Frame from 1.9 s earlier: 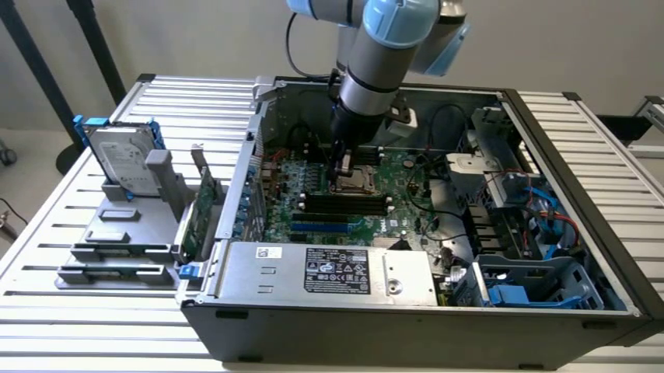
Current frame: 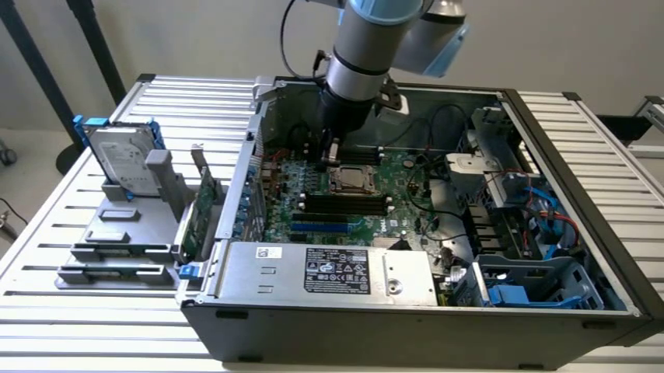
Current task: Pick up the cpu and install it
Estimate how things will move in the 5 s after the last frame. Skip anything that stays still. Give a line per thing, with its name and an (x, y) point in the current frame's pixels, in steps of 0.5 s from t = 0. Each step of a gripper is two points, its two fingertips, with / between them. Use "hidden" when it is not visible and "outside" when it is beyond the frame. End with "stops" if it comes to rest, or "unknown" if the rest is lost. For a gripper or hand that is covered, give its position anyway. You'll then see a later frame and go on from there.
gripper: (320, 170)/(320, 169) (312, 169)/(312, 169) (309, 165)/(309, 164) (303, 162)/(303, 162) (300, 162)/(300, 162) (300, 162)/(300, 162) (302, 163)/(302, 163) (303, 160)/(303, 160) (304, 152)/(304, 152) (305, 145)/(305, 145) (307, 144)/(307, 144)

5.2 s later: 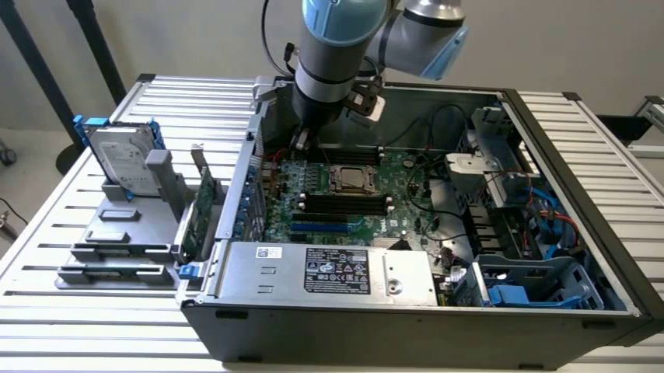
thin metal CPU socket lever: (326, 155) (326, 155) (327, 155) (328, 154) (331, 153) (338, 153) (341, 154) stops
gripper: (308, 144)/(308, 143) (309, 142)/(309, 142) (310, 141)/(310, 141) (314, 140)/(314, 140) (321, 139)/(321, 139) (330, 140)/(330, 139) (336, 141)/(336, 141) (336, 145)/(336, 145) (335, 149)/(336, 149) (336, 153)/(336, 152) (339, 154)/(339, 154)

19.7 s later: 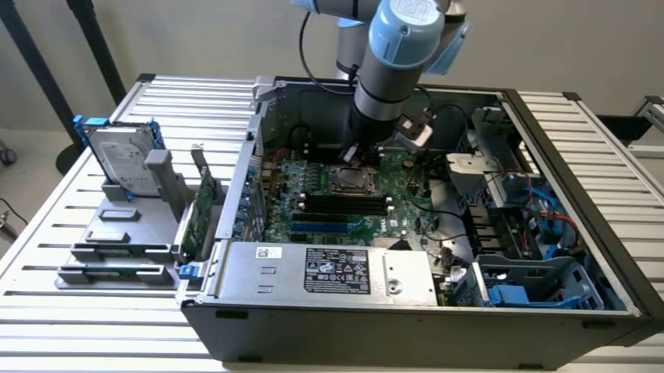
gripper: (358, 163)/(358, 163) (359, 163)/(359, 163) (360, 162)/(360, 162) (360, 161)/(360, 160) (360, 159)/(360, 159) (357, 160)/(358, 160) (352, 162)/(352, 162) (348, 164)/(348, 164) (344, 165)/(344, 165) stops

